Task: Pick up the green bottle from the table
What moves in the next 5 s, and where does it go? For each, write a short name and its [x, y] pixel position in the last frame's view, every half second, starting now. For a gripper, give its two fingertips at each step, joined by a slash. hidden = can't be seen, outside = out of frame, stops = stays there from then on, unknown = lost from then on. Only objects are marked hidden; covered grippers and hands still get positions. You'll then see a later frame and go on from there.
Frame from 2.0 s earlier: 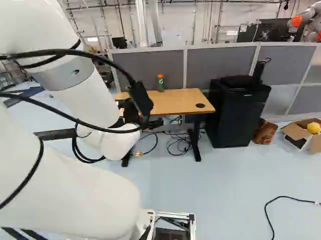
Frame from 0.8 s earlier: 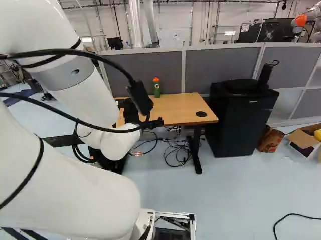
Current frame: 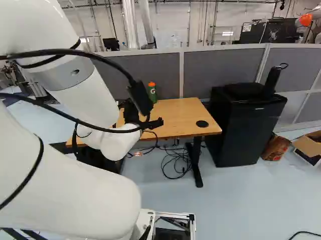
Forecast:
green bottle with orange cap: [152, 92] [149, 96] hidden hidden hidden hidden [144, 104] stops
robot gripper: [162, 121]/[130, 125] [162, 121]/[130, 125] [162, 121]/[130, 125] [162, 121]/[130, 125] [160, 117]/[129, 120] [158, 113]/[129, 116] [156, 110]/[129, 112] [157, 107]/[131, 110] [158, 105]/[133, 107] [157, 104]/[135, 106] [154, 103]/[137, 105]

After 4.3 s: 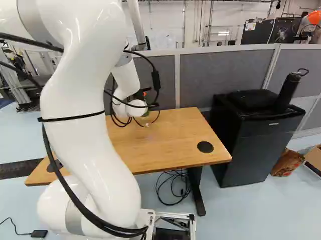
green bottle with orange cap: [144, 104] [144, 104] [145, 104] [145, 103] [145, 101] [144, 98] [144, 95] [144, 93] [144, 92] [144, 94] [145, 99]
robot gripper: [158, 104]/[134, 106] [155, 103]/[136, 105] [153, 103]/[138, 105] [151, 102]/[140, 104] [151, 100]/[140, 101] [151, 96]/[139, 98] [151, 94]/[138, 95] [151, 91]/[138, 93] [152, 91]/[138, 92] [152, 92]/[137, 94] [153, 98]/[137, 100]

